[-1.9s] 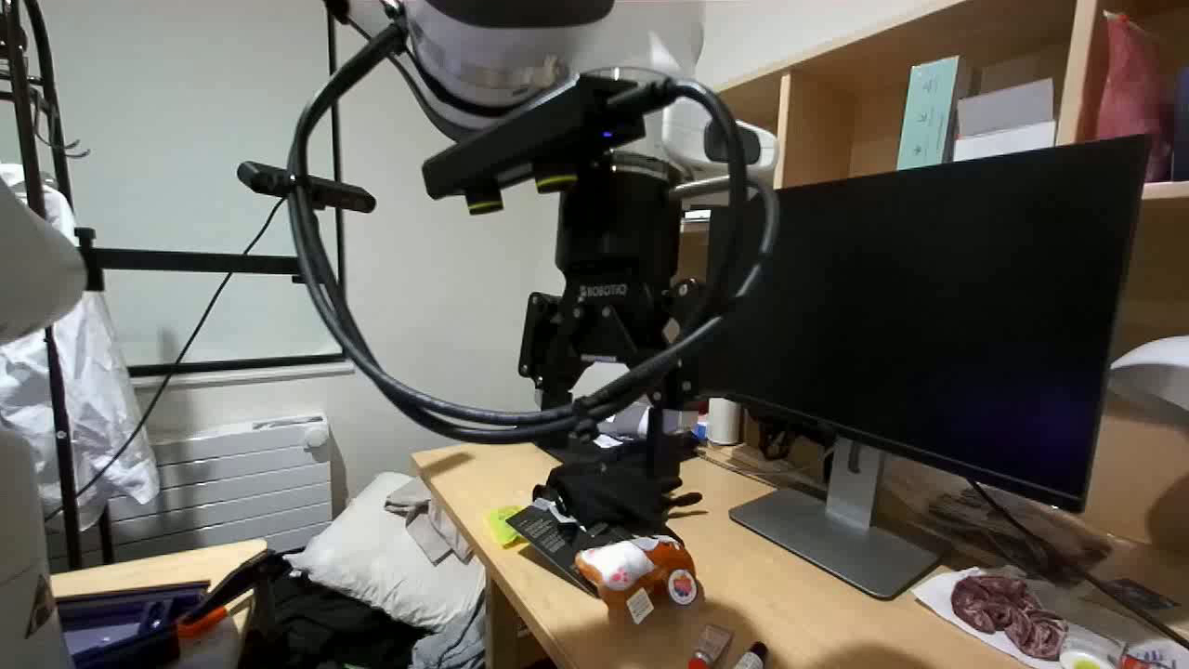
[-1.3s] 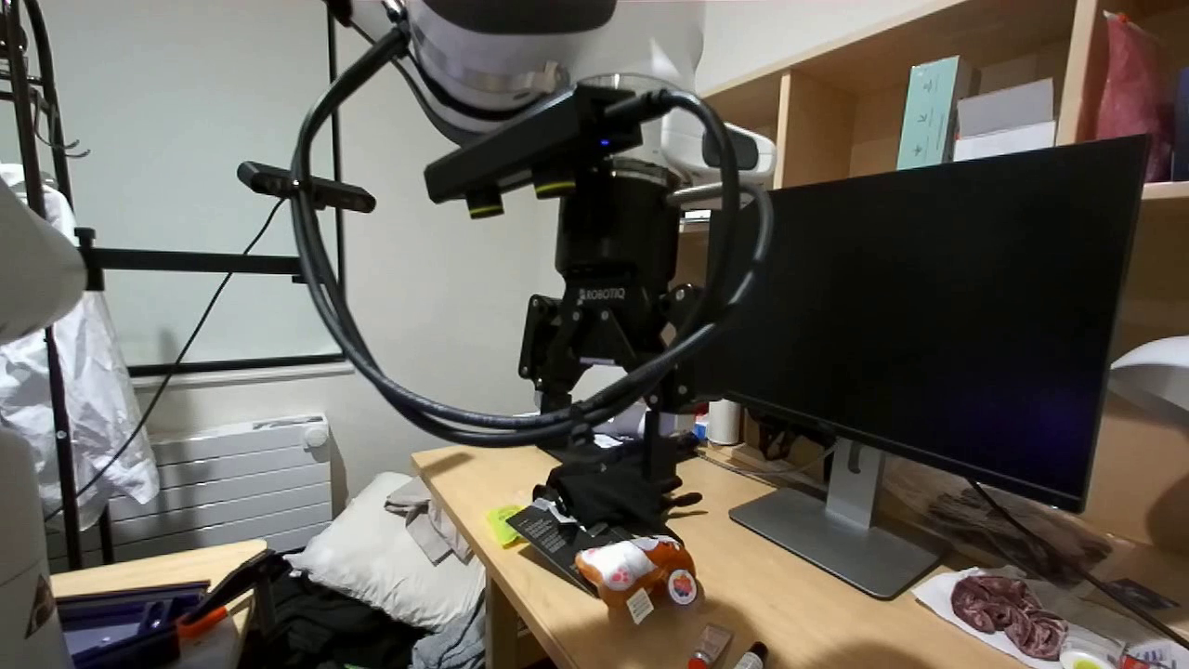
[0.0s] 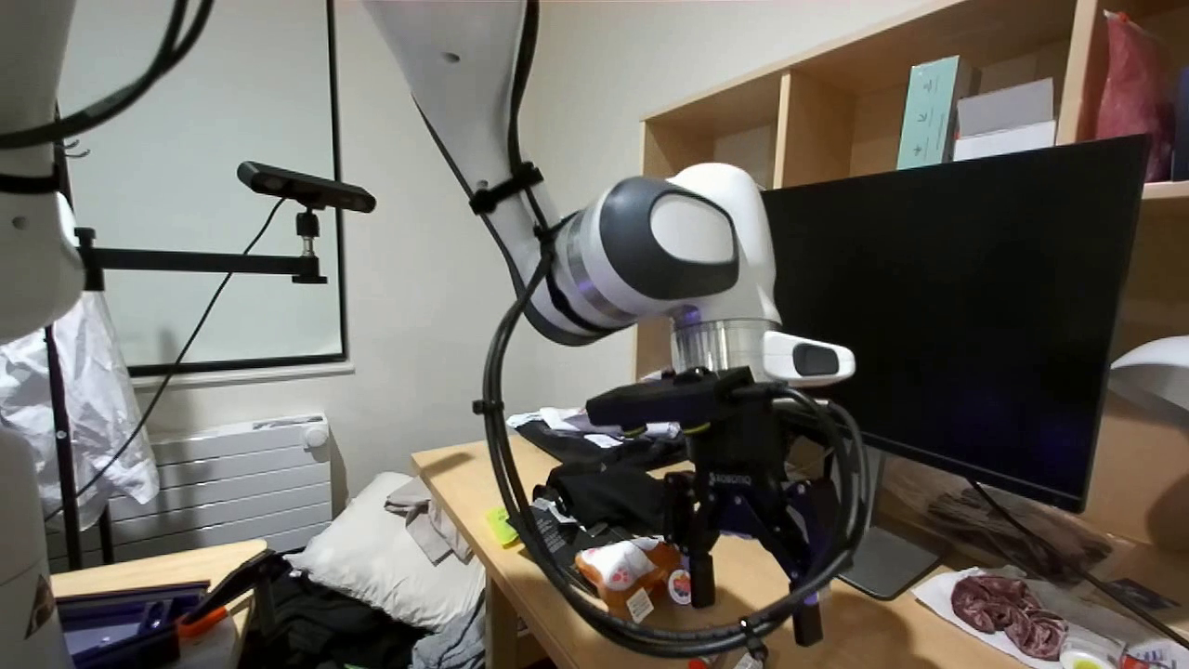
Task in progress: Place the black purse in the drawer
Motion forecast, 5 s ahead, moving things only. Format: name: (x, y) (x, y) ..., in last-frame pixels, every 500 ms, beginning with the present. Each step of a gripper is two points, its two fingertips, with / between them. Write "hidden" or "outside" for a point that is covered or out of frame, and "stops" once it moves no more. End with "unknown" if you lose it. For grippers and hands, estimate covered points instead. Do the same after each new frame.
gripper: (807, 644)/(710, 610) outside outside outside outside outside outside (772, 633)/(763, 632) (796, 562)/(760, 563) (828, 587)/(748, 590) (844, 658)/(753, 656)

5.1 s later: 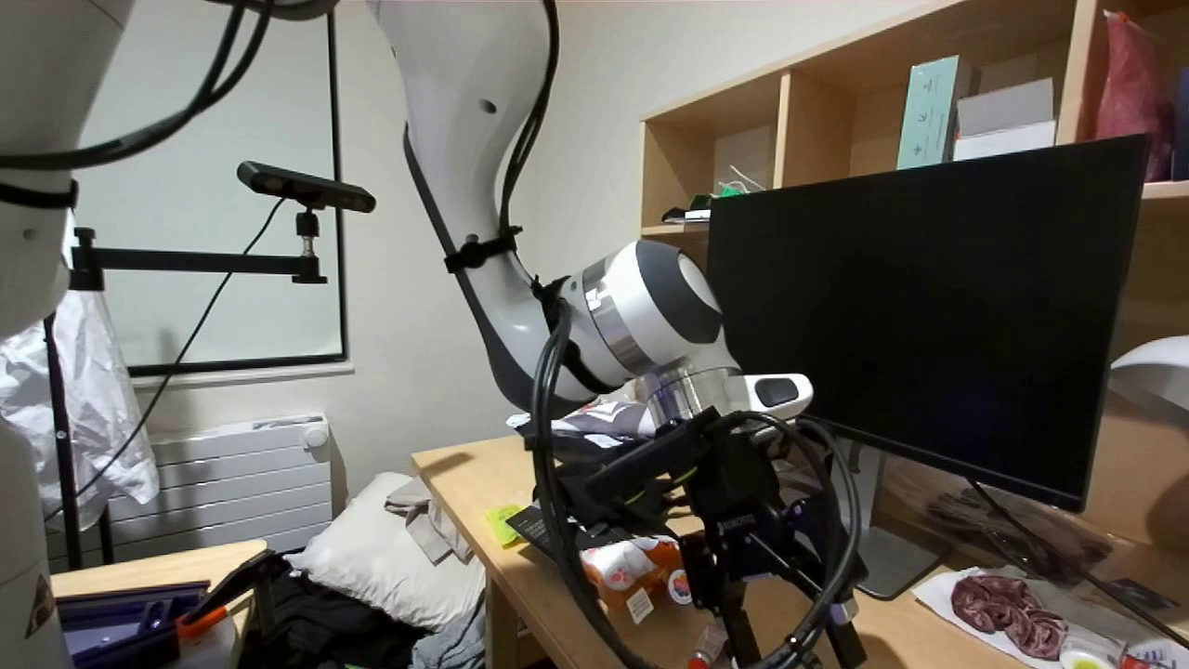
gripper: (852, 666)/(757, 666) outside outside outside outside outside outside/(766, 665) outside outside outside outside

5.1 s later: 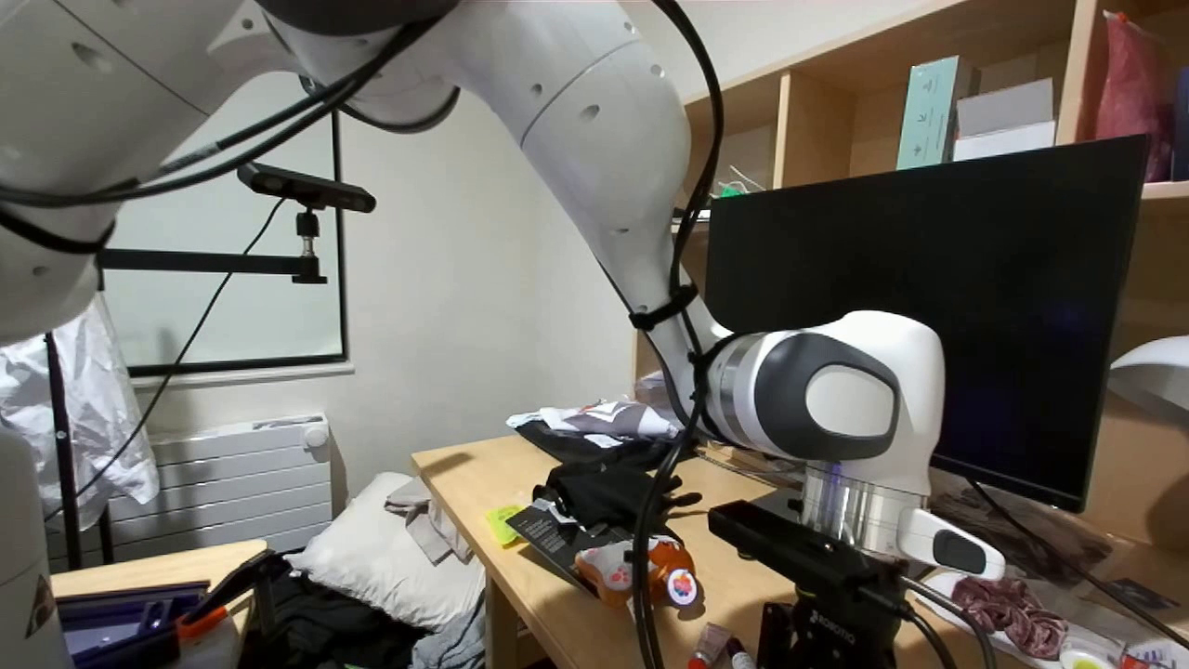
gripper: outside outside outside outside/(759, 665) outside/(746, 617) (827, 667)/(761, 607) outside/(822, 633) outside/(864, 624) outside outside outside

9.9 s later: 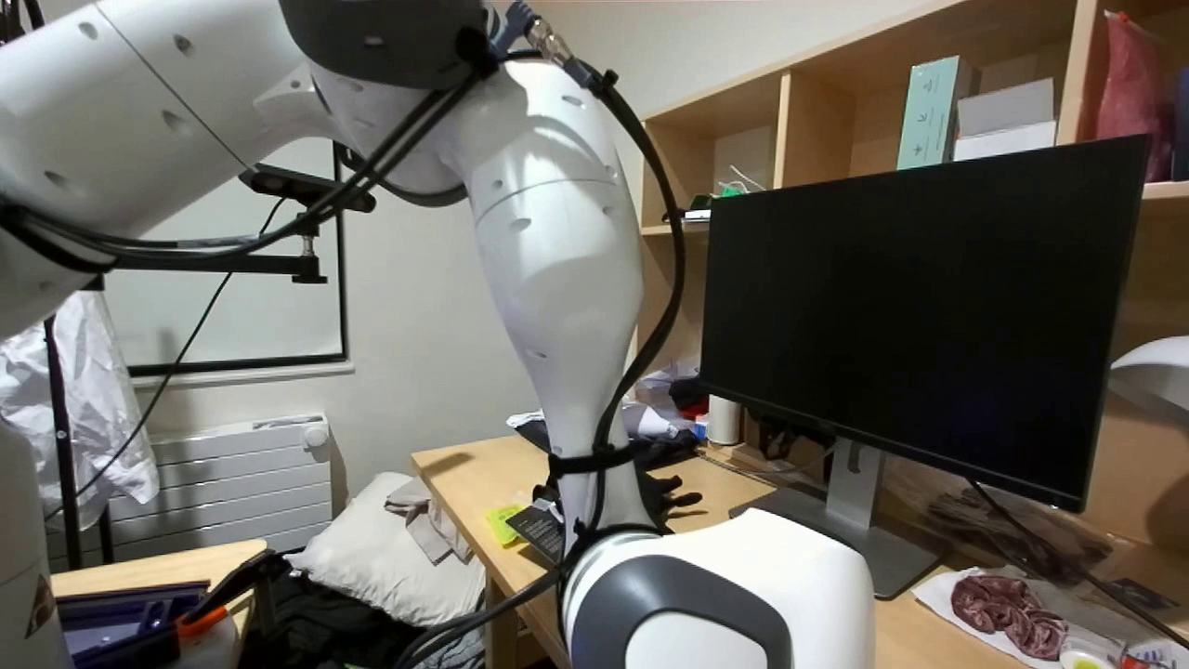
gripper: outside outside outside outside outside outside/(801, 624) (774, 595)/(758, 558) (770, 578)/(729, 549) (733, 581)/(694, 554) (684, 543)/(641, 523) (661, 561)/(631, 526)

